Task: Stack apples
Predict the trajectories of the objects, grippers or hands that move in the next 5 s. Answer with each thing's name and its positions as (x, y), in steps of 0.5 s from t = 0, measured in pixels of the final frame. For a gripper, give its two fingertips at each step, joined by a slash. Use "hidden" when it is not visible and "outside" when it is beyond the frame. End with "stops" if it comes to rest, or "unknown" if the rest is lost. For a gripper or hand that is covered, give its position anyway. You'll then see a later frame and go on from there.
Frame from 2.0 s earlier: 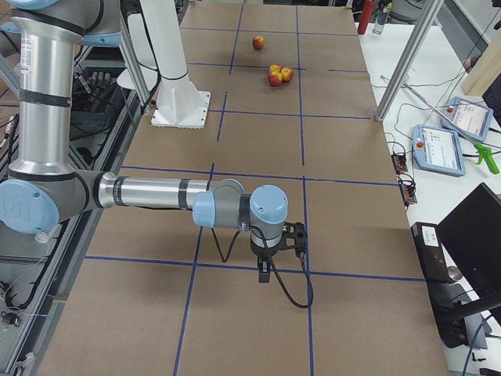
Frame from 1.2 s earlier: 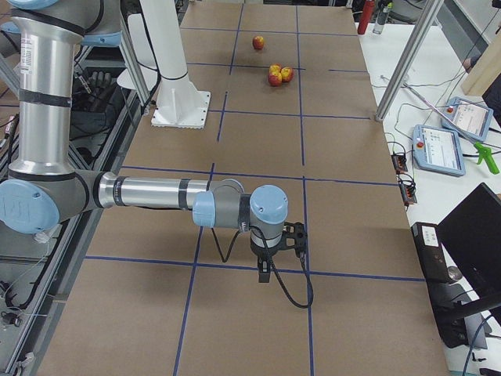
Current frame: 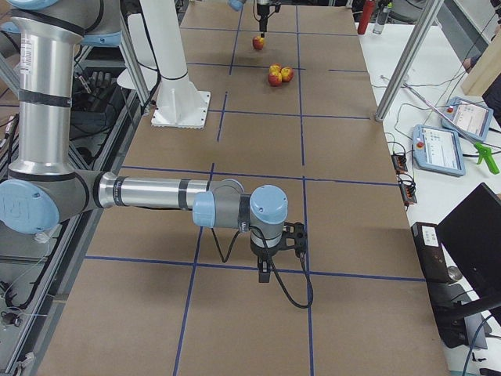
red-yellow apple: (258, 43) (258, 43) (258, 43) (258, 43) (258, 42) (262, 45) (271, 54) (277, 60) stops
robot's left gripper: (267, 37)/(264, 42) (264, 40)/(262, 46) (262, 42)/(260, 48) (261, 44)/(258, 50) (260, 46)/(258, 50) (262, 47)/(260, 49) (274, 56)/(274, 59) (278, 64)/(278, 68) stops

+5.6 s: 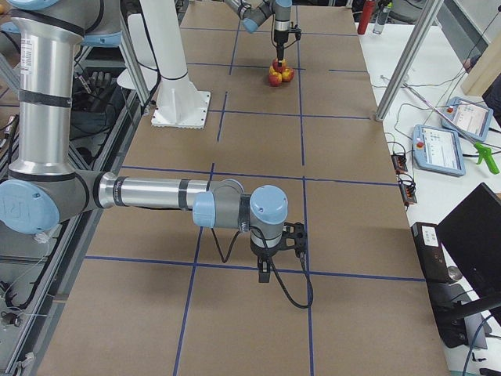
robot's left gripper: (280, 64)/(280, 71) (287, 45)/(287, 52) (298, 12)/(295, 20) outside outside stops

